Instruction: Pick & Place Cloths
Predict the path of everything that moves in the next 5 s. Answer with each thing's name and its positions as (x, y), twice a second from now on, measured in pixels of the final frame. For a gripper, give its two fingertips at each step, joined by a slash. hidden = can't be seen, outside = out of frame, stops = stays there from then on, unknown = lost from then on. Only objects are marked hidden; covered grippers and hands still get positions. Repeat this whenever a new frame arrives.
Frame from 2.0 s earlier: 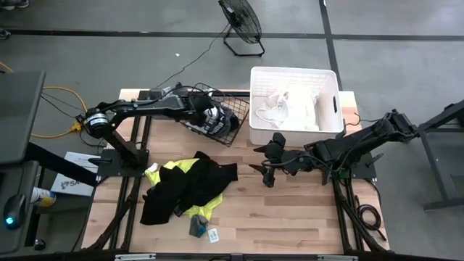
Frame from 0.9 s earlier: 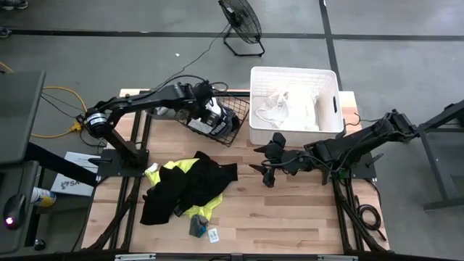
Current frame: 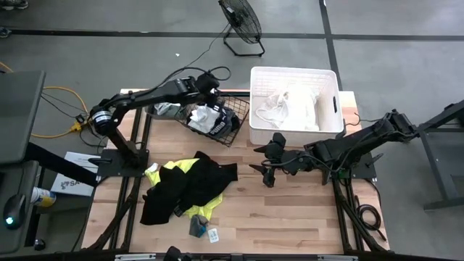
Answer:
robot's left gripper: (208, 96)/(213, 99) (210, 100)/(214, 102) (212, 110)/(212, 110) (214, 120)/(214, 120) (216, 117)/(217, 120) (210, 111)/(215, 119) (202, 124)/(205, 133) (182, 143)/(186, 153) (171, 166)/(175, 176) (175, 179)/(176, 189) (172, 171)/(173, 182)

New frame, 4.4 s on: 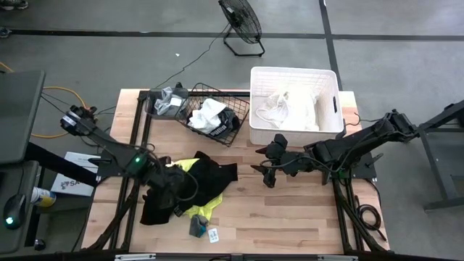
plain black cloth: (164, 196) (164, 196) (164, 196) (166, 192) (169, 185) (177, 171) (191, 133) (188, 109) (197, 100) (207, 98) (214, 106)
robot's left gripper: (175, 181)/(176, 192) (173, 172)/(174, 183) (173, 174)/(173, 185) (173, 181)/(173, 183) (181, 177)/(181, 177) (184, 152)/(184, 152) (179, 111)/(179, 111) (178, 83)/(178, 83) (195, 66)/(195, 66) (205, 73)/(205, 73) (207, 83)/(207, 83)

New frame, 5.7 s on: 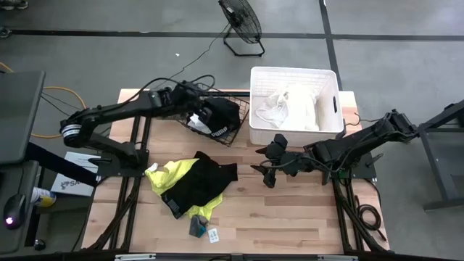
robot's left gripper: (204, 102)/(204, 102) (203, 114)/(203, 114) (204, 120)/(204, 120) (201, 111)/(207, 116) (207, 103)/(213, 108) (224, 108)/(225, 108) (218, 118)/(218, 118) (214, 115)/(215, 116) (202, 111)/(208, 118) (192, 133)/(195, 142) (184, 158)/(186, 170)

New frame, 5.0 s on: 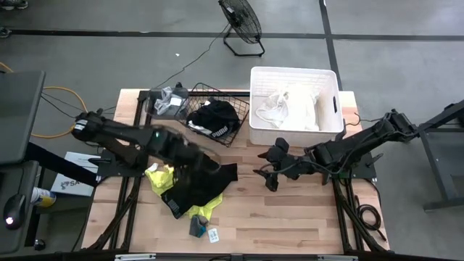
black garment with printed label: (197, 186) (197, 186) (197, 186) (197, 186) (197, 186) (197, 186) (205, 182) (206, 183) (208, 180) stops
neon yellow cloth: (186, 186) (186, 186) (186, 186) (186, 186) (186, 186) (186, 186) (195, 182) (202, 176) stops
black sock: (217, 166) (217, 166) (217, 166) (217, 166) (217, 166) (217, 166) (224, 163) (228, 161) stops
robot's left gripper: (184, 158)/(186, 170) (185, 171)/(185, 182) (194, 169)/(193, 180) (197, 168)/(196, 178) (197, 170)/(195, 180) (196, 175)/(196, 175) (198, 169)/(198, 169) (197, 171)/(197, 171) (197, 169)/(196, 172) (203, 168)/(203, 172) (203, 159)/(208, 174)

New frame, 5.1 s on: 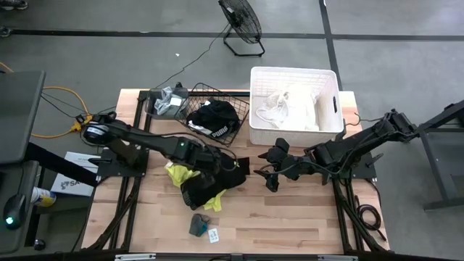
black garment with printed label: (212, 180) (212, 180) (212, 179) (212, 154) (211, 123) (207, 111) (207, 108) (207, 112) (209, 115) stops
robot's left gripper: (202, 159)/(209, 173) (213, 171)/(214, 175) (215, 170)/(215, 170) (207, 142)/(207, 142) (202, 102)/(202, 102) (196, 85)/(196, 85) (199, 88)/(199, 88) (205, 102)/(205, 102) (215, 118)/(215, 118) (218, 125)/(218, 125) (221, 122)/(223, 125)
robot's right gripper: (254, 171)/(258, 157) (255, 171)/(259, 157) (255, 171)/(259, 158) (255, 171)/(259, 157) (255, 170)/(259, 157) (255, 170)/(259, 157) (255, 170)/(259, 157) (255, 170)/(259, 157) (254, 164)/(259, 151) (251, 153)/(258, 142) (251, 152)/(258, 141)

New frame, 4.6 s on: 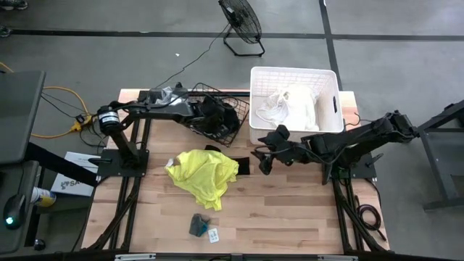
robot's left gripper: (218, 125)/(218, 125) (221, 121)/(224, 125) (212, 108)/(219, 115) (198, 110)/(199, 110) (206, 118)/(206, 118) (208, 117)/(209, 118) (206, 110)/(212, 114) (202, 113)/(207, 118) (195, 142)/(198, 148) (188, 158)/(189, 166) (186, 157)/(187, 170)

